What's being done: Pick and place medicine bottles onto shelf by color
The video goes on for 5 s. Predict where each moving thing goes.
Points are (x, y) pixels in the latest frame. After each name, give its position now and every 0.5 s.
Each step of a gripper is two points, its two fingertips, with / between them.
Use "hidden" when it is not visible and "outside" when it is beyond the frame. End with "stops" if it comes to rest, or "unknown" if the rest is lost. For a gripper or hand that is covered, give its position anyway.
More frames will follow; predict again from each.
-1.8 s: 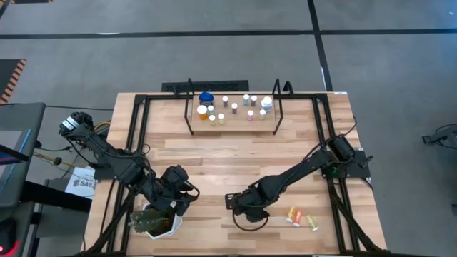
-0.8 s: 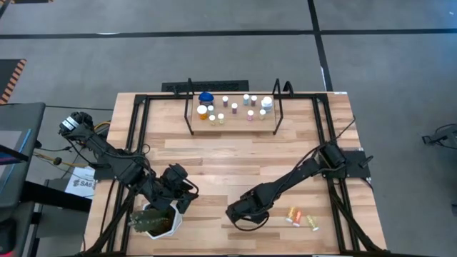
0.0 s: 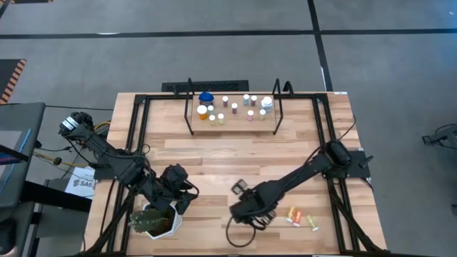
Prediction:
pink medicine bottle: hidden hidden hidden hidden hidden hidden (247, 181) (243, 178) (239, 174) stops
robot's left gripper: (193, 188)/(197, 196) (193, 187)/(197, 195) (193, 185)/(198, 194) (194, 186)/(198, 194) (194, 183)/(199, 191) (207, 175)/(210, 185) (221, 179)/(222, 192) (232, 172)/(233, 184) (235, 166)/(236, 178) stops
robot's right gripper: (252, 204)/(246, 198) (279, 208)/(275, 200) (278, 206)/(275, 197) (277, 204)/(274, 196) (275, 202)/(273, 195) (265, 201)/(264, 195) (246, 186)/(246, 180) (246, 183)/(246, 177) (241, 179)/(241, 173) (239, 178)/(239, 172) (238, 177)/(238, 171)

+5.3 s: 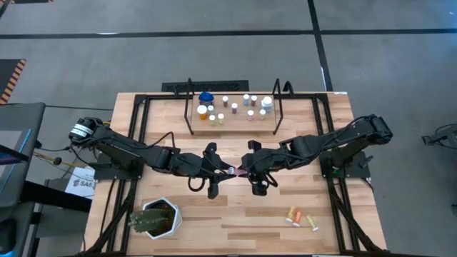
pink medicine bottle: (237, 172) (237, 157) (237, 142) (234, 126) hidden hidden hidden hidden hidden (226, 124) (226, 124)
robot's left gripper: (236, 169)/(236, 173) (236, 162)/(237, 167) (234, 137)/(236, 141) (232, 124)/(234, 127) (229, 122)/(231, 125) (226, 121)/(228, 124) (224, 122)/(226, 125) (223, 119)/(226, 122) (224, 120)/(228, 126) (231, 109)/(235, 116) (242, 148)/(243, 157)
robot's right gripper: (239, 177)/(239, 171) (251, 176)/(251, 165) (273, 159)/(273, 145) (275, 144)/(278, 132) (274, 146)/(278, 135) (271, 144)/(275, 133) (271, 143)/(275, 131) (271, 143)/(275, 131) (271, 143)/(275, 132) (280, 144)/(284, 133) (294, 175)/(293, 162)

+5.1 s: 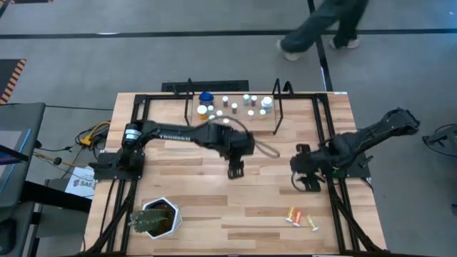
orange medicine bottle: (297, 218) (297, 218) hidden hidden hidden hidden (301, 228) stops
robot's left gripper: (241, 156)/(242, 165) (233, 181)/(234, 191) (235, 196)/(237, 207) (235, 197)/(238, 207) (235, 196)/(238, 207) (235, 196)/(238, 207) (234, 196)/(237, 206) (234, 196)/(237, 206) (231, 192)/(235, 202) (235, 164)/(238, 174) (256, 149)/(257, 159)
robot's right gripper: (296, 181)/(294, 168) (296, 211)/(290, 199) (300, 215)/(291, 205) (295, 215)/(286, 205) (293, 211)/(285, 202) (290, 209)/(286, 204) (290, 211)/(284, 203) (288, 211)/(283, 205) (286, 209)/(283, 204) (277, 178)/(276, 172) (280, 161)/(280, 155)

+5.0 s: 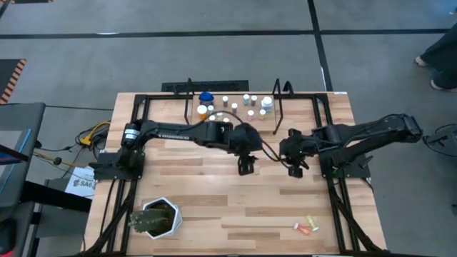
yellow medicine bottle: hidden (276, 158) (273, 151) (270, 153) (268, 154) (265, 155) (265, 154) (254, 136) hidden hidden hidden
robot's left gripper: (256, 149)/(257, 159) (265, 151)/(267, 161) (256, 145)/(259, 153) (258, 146)/(260, 155) (258, 146)/(261, 158) (261, 147)/(262, 157) (262, 150)/(263, 156) (258, 135)/(260, 140) (236, 110)/(238, 114) (226, 106)/(229, 110) (224, 102)/(226, 106)
robot's right gripper: (280, 161)/(280, 155) (280, 161)/(281, 156) (277, 157)/(278, 151) (270, 153)/(271, 147) (270, 162)/(270, 156) (268, 161)/(268, 155) (269, 161)/(270, 154) (282, 154)/(284, 142) (286, 143)/(288, 132) (278, 140)/(280, 129) (273, 143)/(275, 132)

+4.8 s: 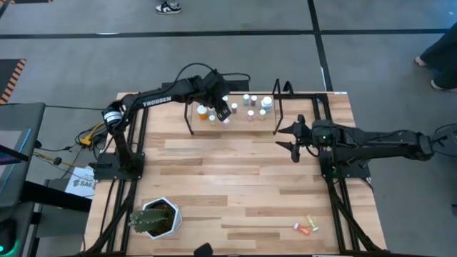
robot's left gripper: (224, 103)/(227, 107) (224, 101)/(226, 105) (224, 103)/(226, 106) (224, 104)/(226, 108) (227, 110)/(229, 114) (227, 110)/(229, 114) (227, 110)/(228, 114) (227, 110)/(228, 114) (227, 112)/(228, 116) (228, 110)/(229, 115) (229, 107)/(231, 113)
robot's right gripper: (275, 142)/(278, 131) (274, 145)/(276, 134) (278, 148)/(279, 138) (278, 152)/(280, 142) stops

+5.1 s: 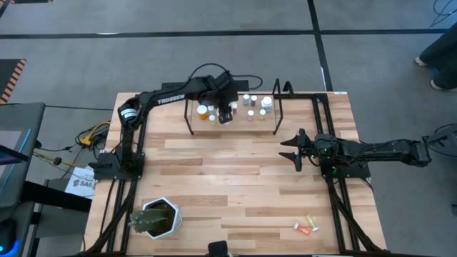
robot's left gripper: (229, 104)/(231, 111) (230, 108)/(232, 115) (236, 134)/(239, 143) (240, 142)/(243, 151) (241, 150)/(244, 158) (243, 166)/(245, 174) (243, 170)/(246, 178) (239, 168)/(243, 177) (238, 164)/(242, 172) (224, 162)/(228, 171) (224, 186)/(227, 195)
robot's right gripper: (279, 153)/(281, 144) (279, 153)/(281, 144) (279, 153)/(281, 144) (279, 153)/(281, 144) (279, 153)/(281, 144) (279, 153)/(281, 144) (279, 153)/(281, 143) (279, 158)/(278, 150) (283, 160)/(279, 152) (278, 152)/(281, 144) (300, 179)/(303, 168)

